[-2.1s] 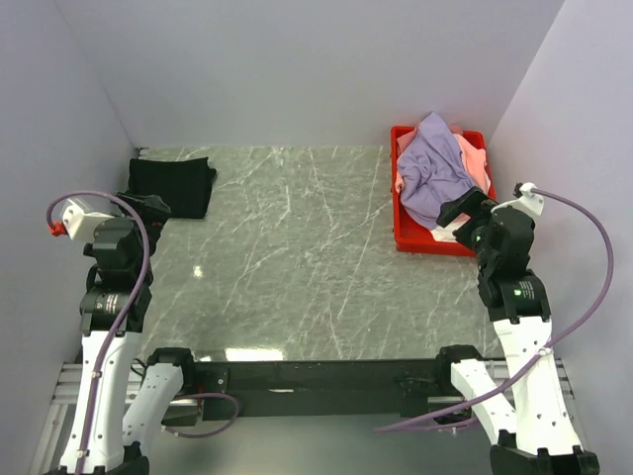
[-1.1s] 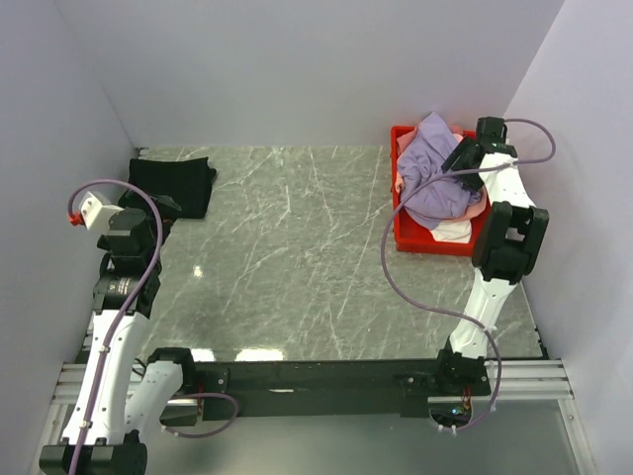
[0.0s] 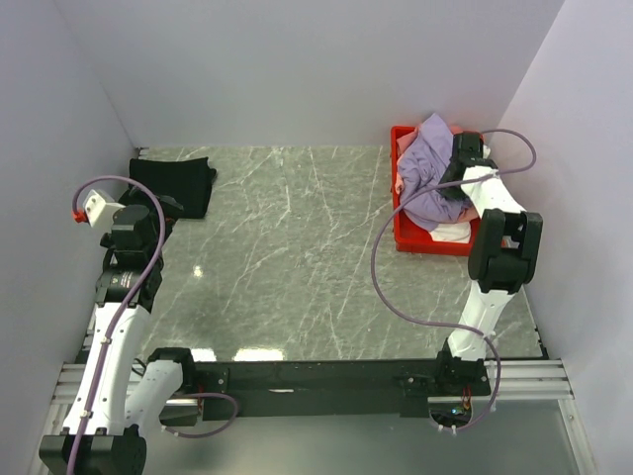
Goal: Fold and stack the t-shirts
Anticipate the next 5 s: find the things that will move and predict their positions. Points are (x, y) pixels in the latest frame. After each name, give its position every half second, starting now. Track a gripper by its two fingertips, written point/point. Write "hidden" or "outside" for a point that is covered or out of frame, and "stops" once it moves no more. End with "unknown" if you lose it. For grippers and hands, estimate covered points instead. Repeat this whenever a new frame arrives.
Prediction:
purple t-shirt: (434, 176) (437, 166) (372, 179) (315, 221) (303, 235) (303, 235) (303, 235) (303, 226) (291, 201) (281, 190) (280, 193)
robot's left gripper: (149, 229)/(169, 198) (149, 229)/(169, 199) (150, 233)/(168, 203) (167, 243)/(186, 214) (215, 270)/(235, 249) (245, 269)/(253, 263) (250, 261)/(250, 261) (246, 247)/(246, 247) (221, 153)/(221, 153) (155, 117)/(155, 117) (205, 52)/(205, 52)
robot's right gripper: (445, 197)/(445, 197) (453, 128)/(453, 128) (407, 71)/(407, 71) (307, 169)/(332, 170) (331, 222)/(357, 223) (335, 253)/(358, 254) (319, 284)/(337, 282) (330, 266)/(330, 266) (350, 147)/(350, 147) (393, 121)/(393, 121) (367, 46)/(367, 46)

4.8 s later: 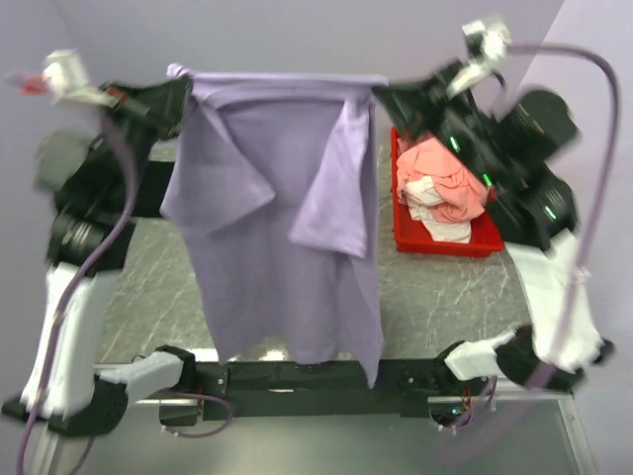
purple t-shirt: (282, 208) (275, 164) (282, 210) (275, 245) (274, 250) (276, 250) (281, 246) (284, 252) (293, 252) (295, 242) (300, 236)
robot's left gripper: (187, 76)/(187, 76) (194, 36)/(194, 36) (174, 172)/(174, 172) (142, 241)/(160, 207) (208, 260)/(231, 237) (220, 276)/(246, 255) (222, 258)/(248, 240) (237, 231)/(263, 217) (275, 215)/(303, 205) (293, 182)/(320, 177) (236, 241)/(265, 226)
robot's right gripper: (374, 82)/(374, 82) (363, 43)/(363, 43) (294, 223)/(294, 223) (267, 272)/(285, 259) (319, 200)/(339, 198) (321, 226)/(341, 224) (317, 247)/(337, 243) (310, 297)/(330, 289) (297, 319)/(317, 310) (302, 295)/(323, 287) (286, 301)/(305, 287)

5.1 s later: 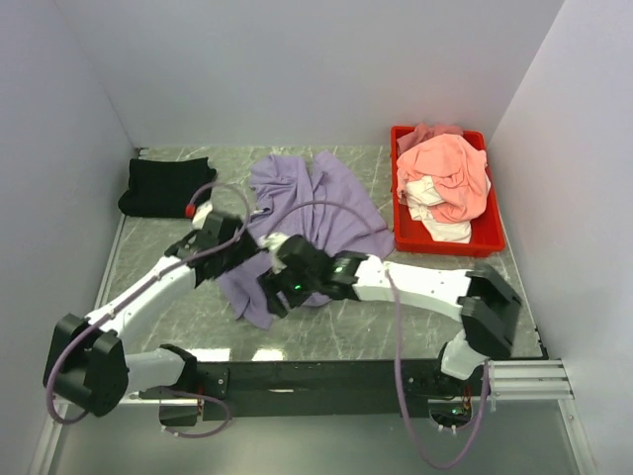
purple t-shirt: (301, 236) (301, 236) (301, 236) (301, 236) (299, 237) (293, 244) (292, 244) (291, 244) (285, 241) stops
robot's left gripper: (227, 265)/(255, 248) (212, 285)/(229, 269) (221, 283)/(227, 277) (226, 273)/(226, 273) (220, 279)/(220, 279) (208, 286)/(219, 275) (200, 273)/(223, 248) (234, 261)/(260, 242) (230, 239)/(253, 219) (218, 235)/(241, 214) (191, 293)/(212, 265)
robot's right gripper: (269, 310)/(286, 293) (250, 324)/(264, 307) (254, 327)/(267, 312) (263, 321)/(270, 313) (278, 322)/(278, 322) (281, 339)/(290, 328) (303, 276)/(328, 268) (329, 265)/(354, 263) (307, 268)/(333, 267) (302, 246)/(330, 247) (334, 254)/(361, 258)

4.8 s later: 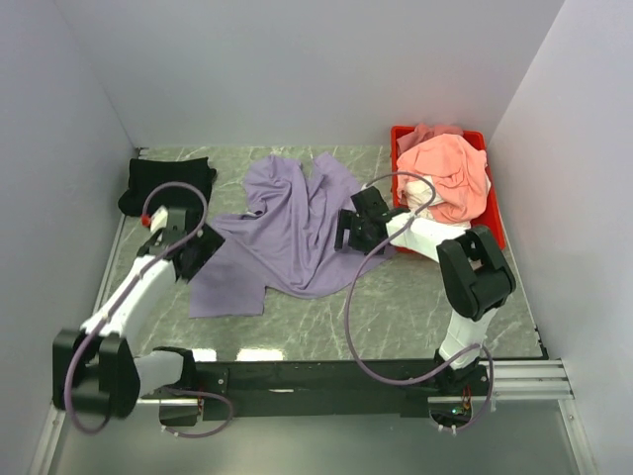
robot's left gripper: (196, 270)/(219, 244) (187, 313)/(205, 282) (192, 316)/(202, 298) (190, 312)/(201, 293) (183, 314)/(190, 295) (186, 317)/(191, 306) (189, 302)/(189, 302) (184, 285)/(184, 285) (184, 280)/(184, 280) (184, 280)/(184, 280) (182, 271)/(182, 271)
robot's right gripper: (336, 249)/(363, 253) (323, 274)/(350, 277) (341, 259)/(370, 266) (353, 255)/(383, 263) (356, 260)/(386, 266) (357, 259)/(386, 265) (363, 264)/(392, 271) (374, 281)/(401, 288) (377, 287)/(393, 290) (378, 288)/(383, 289) (382, 277)/(382, 277)

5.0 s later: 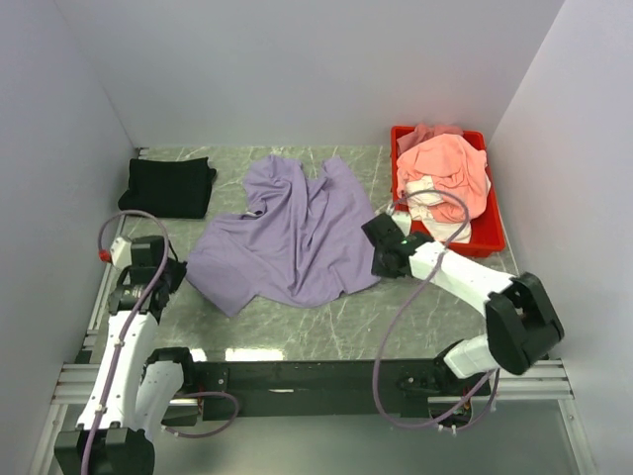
purple t-shirt: (285, 240) (283, 209) (267, 213) (248, 269) (272, 277) (282, 281) (282, 278) (284, 286) (286, 292) (285, 290) (282, 278)
robot's left gripper: (181, 268)/(181, 268) (138, 180)/(138, 180) outside outside (96, 87)/(96, 87) (186, 159)/(186, 159) (184, 166)/(184, 166) (180, 199)/(180, 199) (172, 247)/(172, 247) (161, 220)/(161, 220) (177, 164)/(177, 164)
robot's right gripper: (383, 272)/(383, 272) (418, 178)/(418, 178) (502, 140)/(502, 140) (527, 169)/(527, 169) (427, 157)/(427, 157) (372, 188)/(372, 188) (375, 178)/(375, 178) (380, 182)/(380, 182) (384, 181)/(384, 181) (386, 179)/(386, 179) (385, 170)/(385, 170)

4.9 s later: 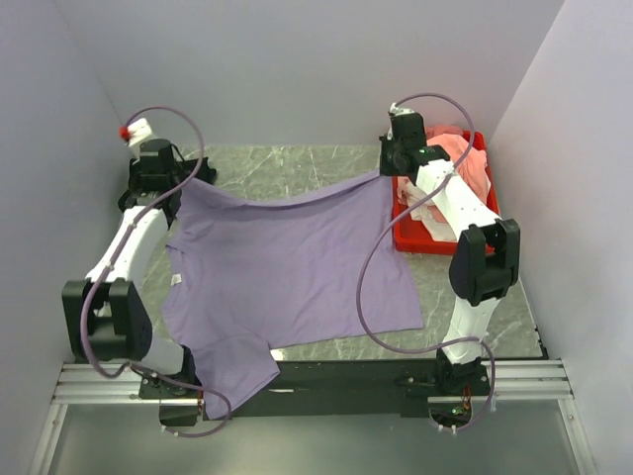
purple t-shirt: (282, 278) (280, 276) (283, 283) (286, 289) (287, 292) stops
robot's left gripper: (171, 168)/(171, 168) (182, 144)/(182, 144) (162, 179)/(162, 179) (155, 231)/(155, 231) (157, 261)/(157, 261) (166, 276)/(166, 276) (169, 277)/(169, 277) (174, 252)/(174, 252) (178, 241)/(178, 241) (181, 247)/(181, 247) (182, 250)/(182, 250)
robot's right gripper: (385, 169)/(385, 169) (384, 177)/(384, 177) (384, 180)/(384, 180) (386, 186)/(386, 186) (387, 196)/(387, 196) (388, 210)/(389, 210) (375, 211)/(385, 209) (291, 238)/(301, 230) (237, 270)/(244, 262) (216, 274)/(223, 264) (223, 280)/(229, 271)

